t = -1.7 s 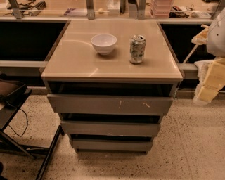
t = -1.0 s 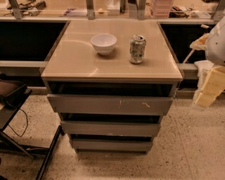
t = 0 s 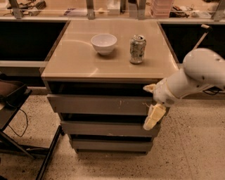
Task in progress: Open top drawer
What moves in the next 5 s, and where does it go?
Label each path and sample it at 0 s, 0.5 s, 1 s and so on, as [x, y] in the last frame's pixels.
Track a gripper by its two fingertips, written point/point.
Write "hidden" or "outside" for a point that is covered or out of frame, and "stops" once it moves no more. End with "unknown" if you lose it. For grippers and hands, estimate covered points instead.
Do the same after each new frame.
robot gripper with yellow fingers: [143, 88]/[146, 128] [145, 91]/[146, 131] [145, 94]/[143, 136] [145, 96]/[141, 137] [147, 91]/[141, 130] [148, 88]/[139, 125] [145, 90]/[136, 126] [143, 92]/[134, 123] [141, 97]/[134, 115] [140, 100]/[135, 110] [139, 101]/[135, 113]

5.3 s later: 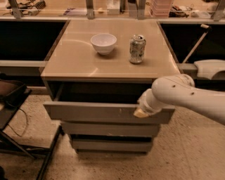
gray top drawer: [109, 103] [110, 105] [109, 108] [109, 110] [109, 113] stops
robot gripper with yellow fingers: [139, 103]/[135, 114] [139, 106]/[135, 118] [139, 111]/[136, 123] [141, 116]/[138, 127] [142, 121]/[140, 132] [143, 122]/[140, 132] [143, 123]/[141, 133] [147, 132]/[145, 138] [148, 142]/[147, 148] [151, 150]/[149, 156] [156, 140]/[147, 167]

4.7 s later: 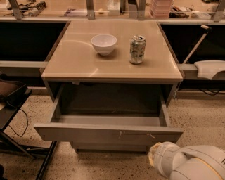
gray top drawer: [109, 115] [109, 115] [109, 115] [109, 115] [109, 115] [109, 115] [109, 115] [109, 116] [108, 117] [108, 119] [108, 121]
robot gripper with yellow fingers: [151, 150]/[149, 156] [158, 135]/[145, 172] [161, 125]/[144, 175] [160, 119]/[144, 170] [155, 115]/[145, 161] [154, 120]/[146, 154] [153, 124]/[147, 147] [153, 128]/[147, 143] [153, 130]/[147, 144] [153, 132]/[147, 147] [153, 134]/[147, 151]

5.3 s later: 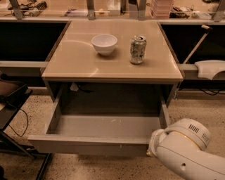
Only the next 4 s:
gray top drawer: [108, 122] [108, 123] [108, 124] [108, 125] [108, 126] [107, 127] stops
robot gripper with yellow fingers: [154, 135]/[148, 153] [155, 136]/[148, 155] [155, 138]/[148, 157] [155, 139]/[148, 158] [156, 141]/[149, 160] [156, 143]/[149, 162] [157, 144]/[149, 163] [157, 144]/[149, 165] [158, 143]/[146, 168]

